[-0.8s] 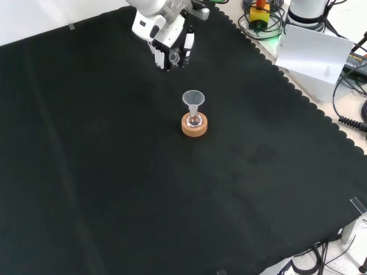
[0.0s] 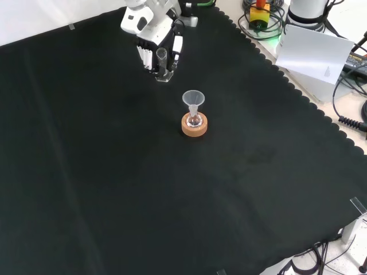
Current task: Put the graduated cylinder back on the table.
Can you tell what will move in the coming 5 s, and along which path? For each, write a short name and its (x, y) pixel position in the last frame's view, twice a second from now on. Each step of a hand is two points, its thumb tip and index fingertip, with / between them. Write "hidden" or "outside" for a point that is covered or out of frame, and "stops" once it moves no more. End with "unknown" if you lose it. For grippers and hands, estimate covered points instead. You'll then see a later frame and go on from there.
clear graduated cylinder: (163, 65) (156, 75) (149, 83) (146, 90) (145, 96) stops
five-fingered robot hand: (171, 70)/(157, 72) (164, 80)/(150, 81) (158, 90)/(143, 91) (154, 96)/(139, 97) (152, 102)/(139, 102) (152, 104)/(139, 104) (152, 104)/(139, 104) (152, 104)/(139, 104) (153, 103)/(136, 103) (154, 102)/(133, 102) (154, 93)/(127, 93)

